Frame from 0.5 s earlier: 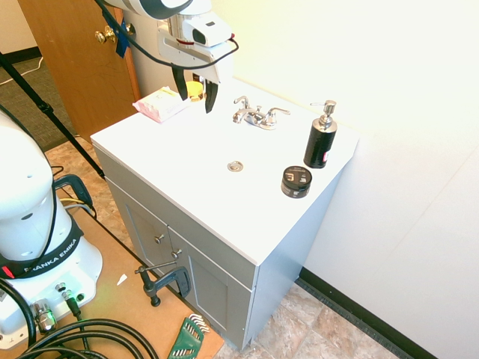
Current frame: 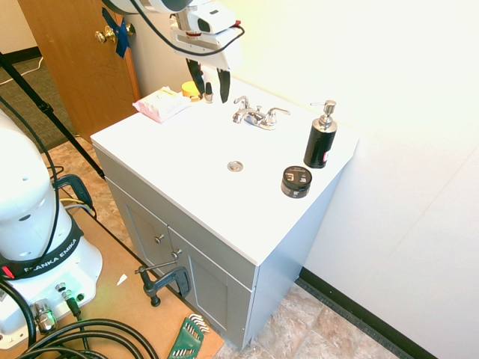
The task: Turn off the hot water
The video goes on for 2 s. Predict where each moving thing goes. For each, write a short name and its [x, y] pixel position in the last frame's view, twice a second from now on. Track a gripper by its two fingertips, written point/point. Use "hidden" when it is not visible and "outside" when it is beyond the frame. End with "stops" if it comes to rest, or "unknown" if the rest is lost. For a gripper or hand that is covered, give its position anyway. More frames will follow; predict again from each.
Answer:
gripper: [223, 100]/[202, 91] [256, 93]/[241, 90] [256, 99]/[242, 97] [249, 106]/[235, 101] [251, 96]/[238, 92]

